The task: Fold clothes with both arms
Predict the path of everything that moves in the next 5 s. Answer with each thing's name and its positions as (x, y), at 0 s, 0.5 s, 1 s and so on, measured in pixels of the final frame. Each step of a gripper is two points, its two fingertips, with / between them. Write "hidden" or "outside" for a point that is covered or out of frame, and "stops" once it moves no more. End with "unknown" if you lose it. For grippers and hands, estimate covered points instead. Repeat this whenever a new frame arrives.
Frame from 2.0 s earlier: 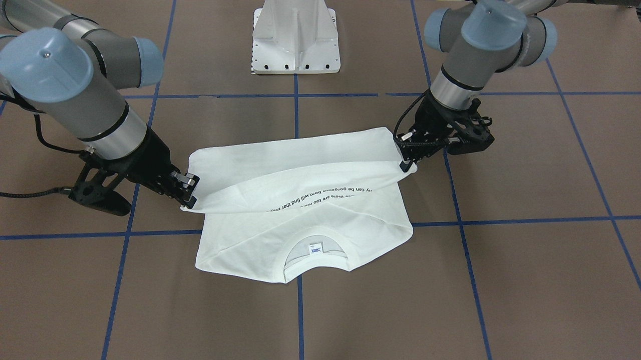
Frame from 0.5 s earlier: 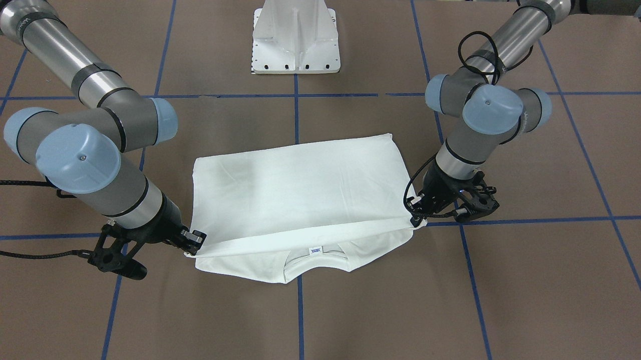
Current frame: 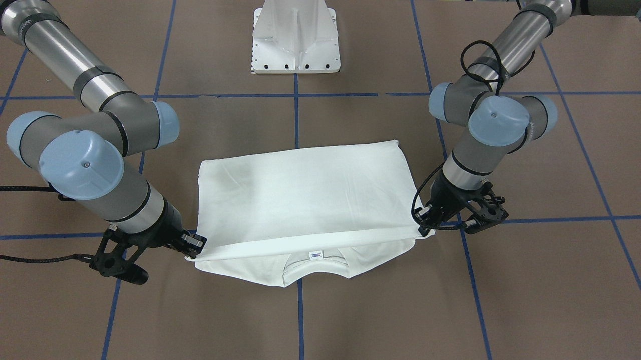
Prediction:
white T-shirt: (306, 211) (306, 211) (306, 211) (306, 211) (306, 211) (306, 211) (306, 211) (305, 211) (290, 207) (256, 189) (227, 146)
robot's left gripper: (423, 234)/(422, 234) (418, 235)/(417, 236) (427, 236)/(416, 240) (450, 234)/(419, 244) (450, 229)/(418, 239) stops
robot's right gripper: (195, 255)/(194, 254) (204, 254)/(203, 254) (210, 256)/(194, 253) (216, 236)/(180, 232) (210, 189)/(177, 188) (214, 175)/(182, 173) (219, 171)/(194, 170) (217, 169)/(205, 169) (192, 169)/(191, 169) (154, 127)/(153, 127) (163, 61)/(162, 61)

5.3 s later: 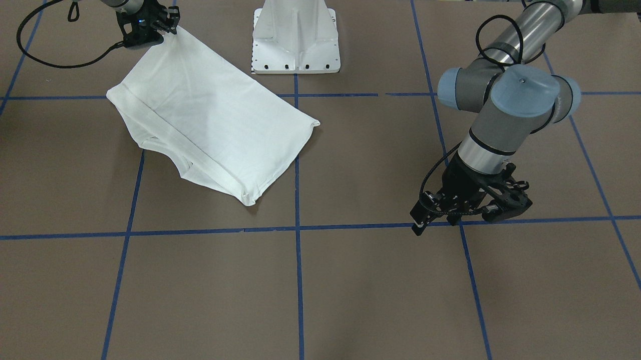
white T-shirt: (208, 118) (208, 118) (208, 119) (208, 119) (208, 119) (208, 119) (208, 119) (217, 126) (238, 142) (262, 165) (294, 207)
robot's left gripper: (448, 224)/(416, 233) (442, 221)/(410, 229) (376, 172)/(346, 178) (331, 129)/(304, 137) (322, 113)/(297, 123) (322, 118)/(299, 127) (316, 122)/(302, 128) (309, 125)/(308, 125) (320, 141)/(319, 141) (362, 191)/(361, 191) (385, 261)/(384, 261)
robot's right gripper: (175, 32)/(174, 32) (205, 28)/(185, 35) (199, 54)/(168, 68) (176, 64)/(144, 78) (175, 66)/(143, 81) (175, 66)/(143, 81) (174, 66)/(142, 81) (172, 67)/(140, 82) (169, 71)/(138, 85) (167, 84)/(135, 96) (172, 94)/(139, 105)

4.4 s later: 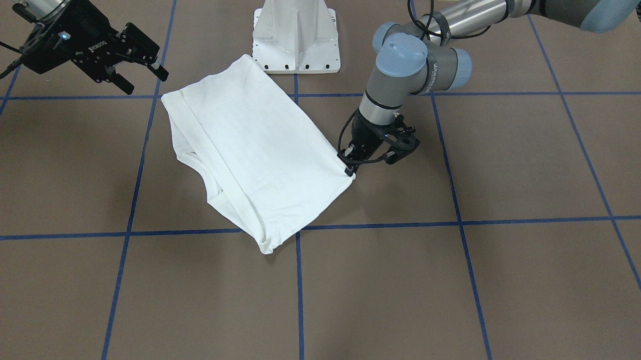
white T-shirt: (253, 154) (286, 196) (302, 222) (309, 238) stops
robot's left gripper: (349, 174)/(348, 175) (383, 243)/(382, 244) (383, 294)/(382, 295) (389, 311)/(374, 318) (417, 291)/(383, 303) (437, 228)/(403, 233) (418, 180)/(386, 181) (413, 178)/(382, 179) (411, 178)/(380, 179) (409, 177)/(378, 178) (405, 175)/(374, 177)
robot's right gripper: (166, 80)/(134, 92) (171, 92)/(139, 103) (171, 98)/(139, 109) (173, 106)/(140, 115) (195, 125)/(160, 131) (255, 134)/(217, 139) (283, 141)/(249, 147) (276, 141)/(244, 148) (273, 138)/(242, 145) (270, 139)/(239, 146) (265, 140)/(234, 148)

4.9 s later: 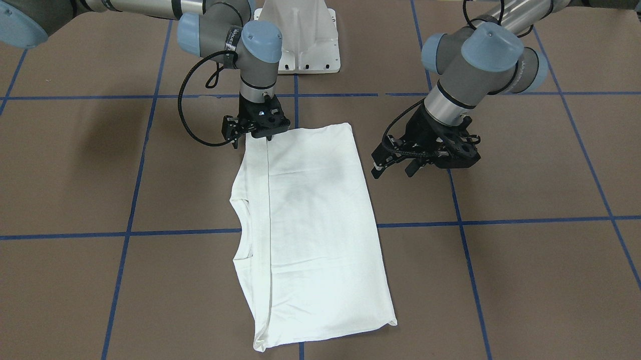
robot's left gripper: (406, 176)/(374, 177) (401, 174)/(369, 175) (394, 171)/(363, 172) (392, 171)/(360, 171) (392, 173)/(361, 174) (393, 174)/(362, 175) (393, 174)/(362, 175) (393, 174)/(362, 175) (393, 174)/(362, 175) (391, 174)/(360, 175) (385, 172)/(354, 173)
robot's right gripper: (266, 140)/(236, 147) (255, 145)/(223, 152) (213, 135)/(178, 141) (225, 139)/(187, 147) (267, 168)/(233, 179) (274, 172)/(242, 183) (271, 173)/(240, 184) (264, 176)/(232, 187) (258, 176)/(226, 187) (249, 181)/(216, 191) (203, 177)/(167, 188)

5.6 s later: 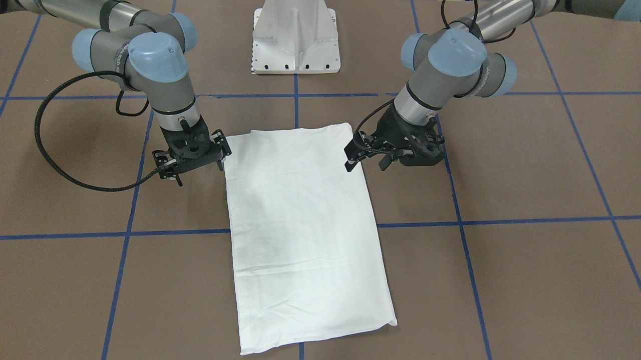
robot's left gripper: (379, 169)/(348, 170) (361, 155)/(331, 156) (359, 140)/(331, 146) (360, 133)/(333, 141) (351, 127)/(328, 133) (352, 129)/(330, 134) (346, 131)/(335, 134) (336, 127)/(335, 128) stops
robot's right gripper: (219, 170)/(182, 184) (237, 148)/(201, 163) (243, 140)/(206, 152) (244, 138)/(207, 150) (244, 138)/(207, 150) (244, 138)/(207, 150) (243, 139)/(206, 150) (244, 137)/(207, 147) (262, 127)/(229, 124) (263, 124)/(233, 115) (259, 132)/(230, 121)

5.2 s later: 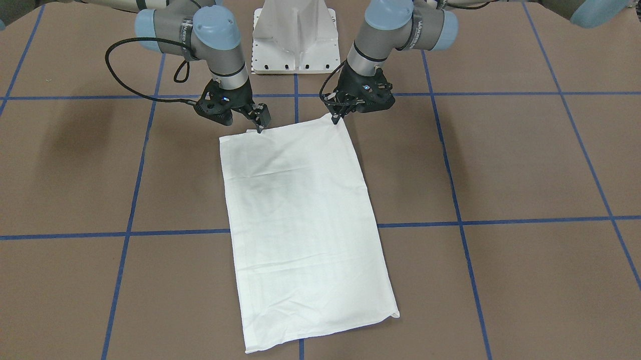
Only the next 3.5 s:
white T-shirt: (304, 234) (304, 234) (305, 234) (305, 234) (305, 235) (302, 222) (297, 202) (291, 182)
robot's left gripper: (335, 123)/(334, 123) (335, 123)/(334, 123) (335, 123)/(334, 123) (336, 124)/(335, 125) (337, 125)/(335, 125) (336, 125)/(335, 125) (333, 120)/(331, 121) (319, 87)/(318, 87)
robot's right gripper: (258, 134)/(230, 123) (261, 142)/(232, 130) (260, 143)/(232, 132) (258, 143)/(237, 134) (255, 141)/(243, 136) (258, 138)/(256, 137) (259, 128)/(257, 127) (255, 83)/(253, 82)

